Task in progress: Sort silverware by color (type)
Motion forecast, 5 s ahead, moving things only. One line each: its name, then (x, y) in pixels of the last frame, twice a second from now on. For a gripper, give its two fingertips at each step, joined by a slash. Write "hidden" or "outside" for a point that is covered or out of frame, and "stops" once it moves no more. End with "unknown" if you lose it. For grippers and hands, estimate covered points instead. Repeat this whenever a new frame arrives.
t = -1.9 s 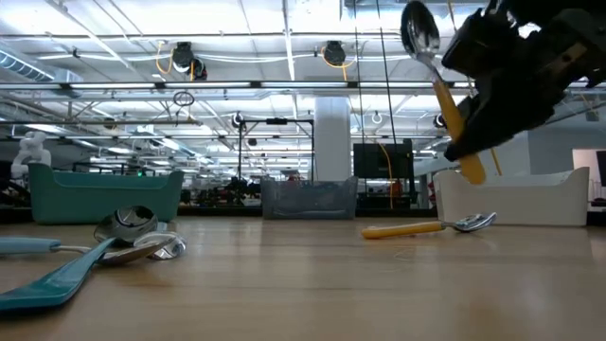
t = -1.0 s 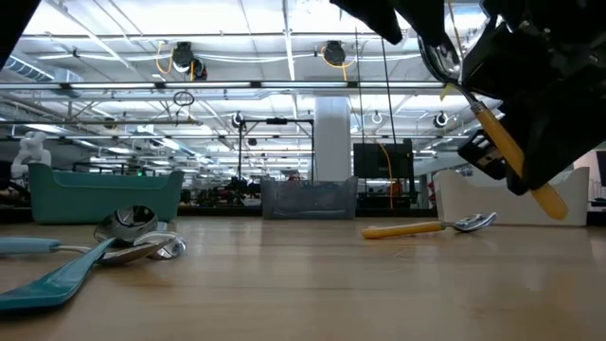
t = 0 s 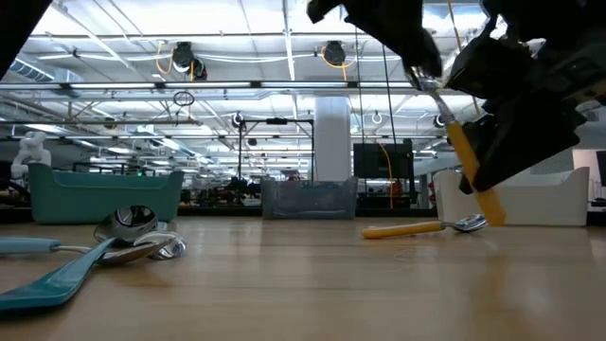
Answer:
yellow-handled metal spoon: (456, 134) (438, 98) (419, 63) (404, 35) (401, 38) (399, 41) (390, 60) (389, 91) (391, 111) (395, 119) (400, 128)
robot's left gripper: (417, 58)/(418, 58) (340, 12)/(341, 12) outside (347, 2)/(348, 2) (349, 2)/(349, 2) outside outside outside (396, 48)/(427, 41) (416, 95)/(453, 91) (390, 117)/(423, 122)
robot's right gripper: (476, 189)/(466, 192) (427, 153)/(420, 147) (432, 107)/(432, 89) (438, 92)/(437, 76) (437, 91)/(436, 82) (438, 94)/(437, 86) (433, 119)/(431, 112) (437, 150)/(431, 145) (450, 169)/(443, 164) (452, 171)/(444, 166) (464, 183)/(456, 178)

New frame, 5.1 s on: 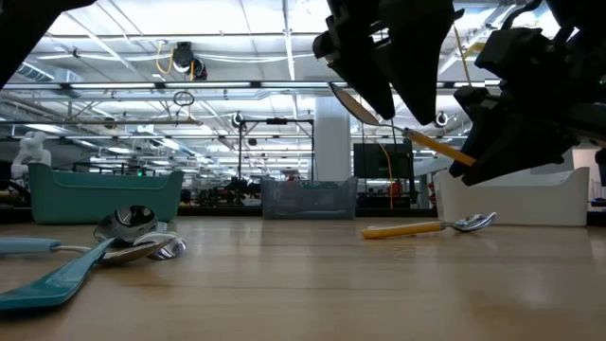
yellow-handled metal spoon: (401, 130) (402, 130) (402, 130) (402, 130) (393, 127) (349, 119) (309, 91) (308, 38) (310, 65) (294, 112) (239, 32)
robot's left gripper: (390, 117)/(423, 122) (394, 121)/(428, 126) (410, 140)/(439, 143) (413, 150)/(427, 154) (415, 143)/(421, 145) (382, 129)/(386, 132) (313, 109)/(315, 113) (313, 40)/(315, 42) (322, 78)/(326, 81) (306, 117)/(310, 121) (254, 42)/(257, 44)
robot's right gripper: (463, 181)/(454, 176) (465, 182)/(456, 177) (465, 182)/(456, 177) (465, 182)/(456, 177) (464, 181)/(455, 176) (469, 184)/(452, 175) (463, 183)/(447, 171) (461, 180)/(443, 167) stops

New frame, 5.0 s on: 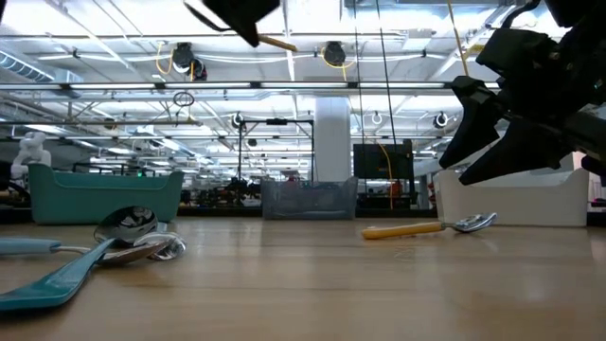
yellow-handled metal spoon: (239, 32) (196, 54) (148, 114) (122, 140) (108, 156) hidden hidden hidden hidden hidden hidden
robot's left gripper: (254, 42)/(257, 44) (221, 64)/(224, 65) (163, 119)/(166, 120) (126, 152)/(129, 153) (119, 164)/(122, 166) (120, 182)/(122, 186) (120, 184)/(124, 192) (175, 151)/(184, 153) (233, 131)/(243, 128) (263, 115)/(273, 110) (271, 137)/(281, 134)
robot's right gripper: (461, 181)/(443, 167) (461, 181)/(442, 166) (456, 175)/(438, 160) (454, 172)/(435, 157) (454, 172)/(435, 157) (454, 172)/(435, 157) (454, 173)/(435, 157) (455, 173)/(436, 158) (450, 182)/(430, 174) (446, 213)/(427, 206) (450, 244)/(435, 237)

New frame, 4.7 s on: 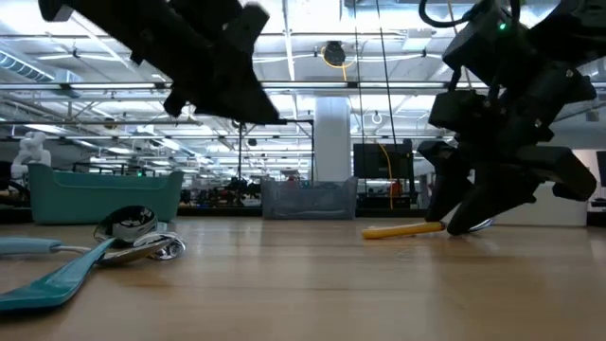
yellow-handled metal spoon: (431, 227) (433, 227) (422, 183) (403, 109) (394, 50) hidden hidden hidden hidden hidden hidden
robot's left gripper: (267, 124)/(277, 120) (272, 139)/(282, 136) (275, 139)/(285, 135) (277, 156)/(288, 152) (319, 133)/(334, 123) (403, 102)/(447, 93) (417, 18)/outside outside outside outside outside
robot's right gripper: (449, 233)/(430, 224) (450, 242)/(442, 239) (436, 200)/(431, 198) (407, 115)/(406, 116) (394, 62)/(393, 63) (400, 1)/(398, 3) outside outside outside outside outside

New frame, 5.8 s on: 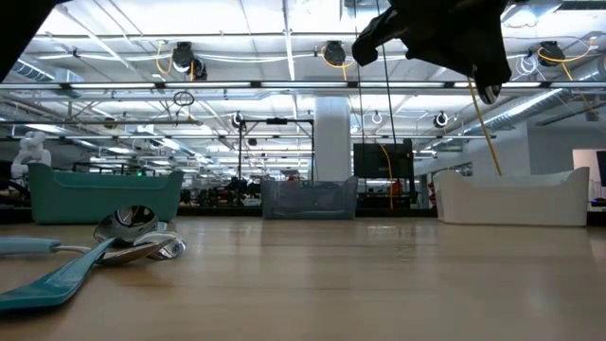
yellow-handled metal spoon: (483, 17) (489, 24) (478, 18) (472, 17) (470, 16) (469, 14) (468, 15) (466, 16) (466, 19) (481, 34) (493, 76)
robot's left gripper: (496, 75)/(498, 74) (502, 84)/(504, 84) (469, 75)/(497, 69) (413, 22)/(460, 17) (436, 17)/(484, 8) (436, 35)/(479, 29) (454, 44)/(472, 41) (455, 48)/(472, 46) (469, 43)/(472, 43) (497, 62)/(500, 61) (498, 104)/(501, 104)
robot's right gripper: outside outside outside outside outside outside outside outside outside/(461, 0) outside/(473, 7) outside

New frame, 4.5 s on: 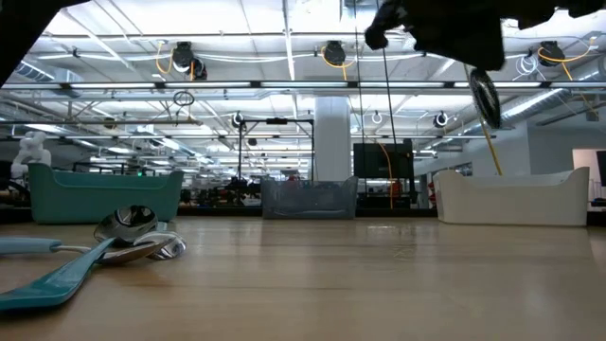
yellow-handled metal spoon: (481, 34) (493, 76) (484, 79) (460, 80) (458, 82) (458, 83) (456, 83) (453, 83) (449, 83) (434, 76) (360, 40)
robot's left gripper: (497, 62)/(500, 61) (498, 104)/(501, 104) (487, 102)/(494, 101) (430, 62)/(468, 62) (417, 75)/(452, 85) (428, 95)/(462, 102) (434, 111)/(453, 116) (441, 112)/(457, 116) (450, 112)/(453, 113) (454, 108)/(455, 109) (374, 66)/(375, 66)
robot's right gripper: outside/(473, 7) outside outside (477, 15)/(476, 17) (476, 14)/(475, 16) (476, 14)/(475, 16) (474, 17)/(474, 18) (474, 17)/(474, 19) (474, 18)/(473, 22) (479, 18)/(475, 24) (484, 29)/(478, 33)

